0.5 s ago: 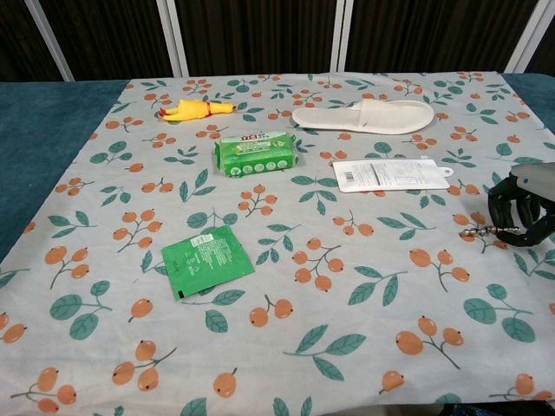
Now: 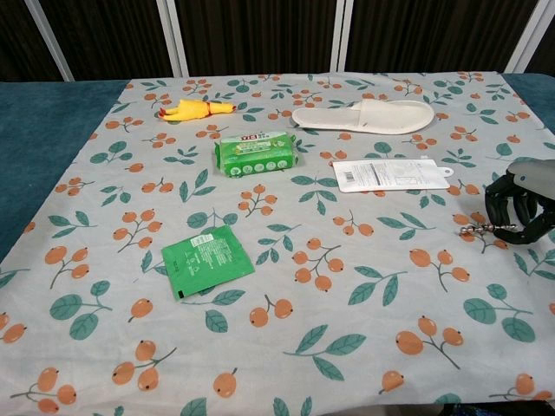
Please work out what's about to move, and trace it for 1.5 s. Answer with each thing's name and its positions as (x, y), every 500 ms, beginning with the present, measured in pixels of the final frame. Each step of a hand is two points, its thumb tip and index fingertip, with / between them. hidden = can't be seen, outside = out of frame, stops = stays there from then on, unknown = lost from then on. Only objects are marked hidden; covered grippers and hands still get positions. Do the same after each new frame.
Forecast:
small silver beaded metal rod: (487, 229) (490, 229) (489, 218) (480, 137)
right five-fingered robot hand: (497, 232)/(496, 224) (499, 233)/(499, 224) (499, 224)/(498, 214) (491, 143)/(492, 133)

